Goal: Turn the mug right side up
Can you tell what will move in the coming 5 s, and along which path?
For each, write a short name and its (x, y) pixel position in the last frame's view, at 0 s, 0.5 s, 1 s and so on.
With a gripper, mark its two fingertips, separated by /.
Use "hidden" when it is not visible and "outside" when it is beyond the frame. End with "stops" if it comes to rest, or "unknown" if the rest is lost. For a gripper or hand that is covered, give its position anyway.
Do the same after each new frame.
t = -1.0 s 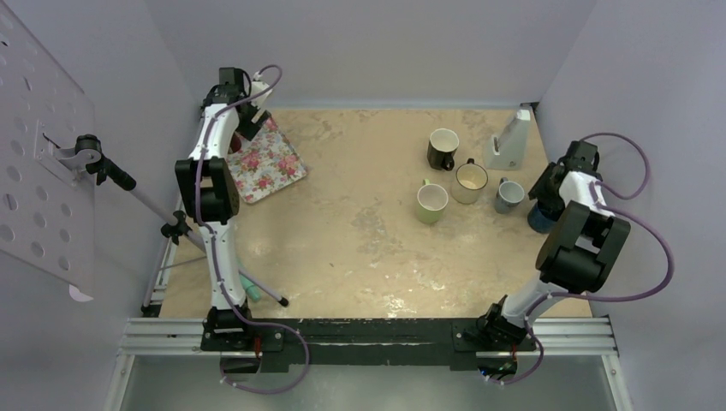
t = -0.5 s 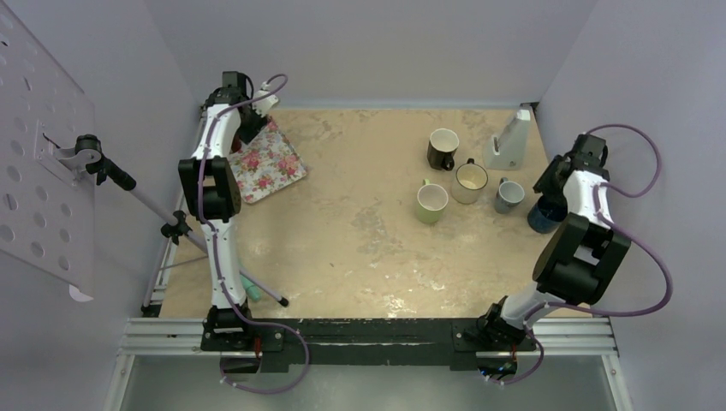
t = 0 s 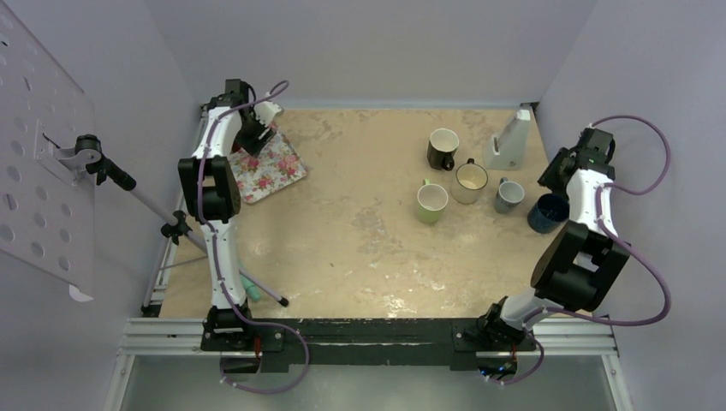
small brown mug: (237, 141) (237, 141) (237, 141) (238, 142) (245, 151) (257, 163) (258, 163) (261, 165) (263, 165) (265, 165) (271, 158)
robot's left gripper: (241, 143)/(257, 157) (225, 127)/(246, 146) (225, 120)/(241, 136) (231, 129)/(244, 142) (249, 141)/(261, 153) (259, 150)/(274, 163) (224, 152)/(239, 163) (243, 168)/(253, 177) (252, 173)/(258, 178) (252, 176)/(256, 178) (263, 175)/(264, 176)
robot's right gripper: (543, 184)/(554, 190) (543, 182)/(556, 190) (544, 182)/(557, 190) (544, 182)/(557, 189) (544, 181)/(557, 189) (545, 174)/(558, 181) (525, 159)/(539, 164) (509, 158)/(524, 161) (509, 157)/(524, 160) (509, 156)/(525, 159) (499, 148)/(516, 150)

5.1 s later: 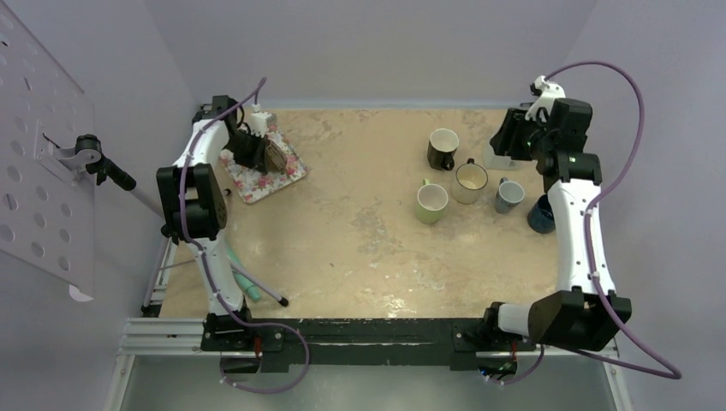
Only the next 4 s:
small brown mug: (272, 157) (295, 103) (314, 101) (323, 108) (391, 142) (410, 172) stops
robot's left gripper: (265, 171)/(266, 171) (294, 123)/(294, 123) (314, 124)/(314, 124) (315, 131)/(318, 131) (287, 147)/(310, 154) (282, 157)/(306, 165) (283, 159)/(307, 167) (276, 196)/(300, 216) (261, 205)/(291, 218)
robot's right gripper: (492, 140)/(510, 142) (361, 134)/(383, 129) (320, 118)/(329, 117) (317, 107)/(318, 107) (393, 135)/(395, 135) (405, 184)/(406, 183) (392, 174)/(421, 166) (453, 138)/(490, 139) (477, 188)/(512, 196)

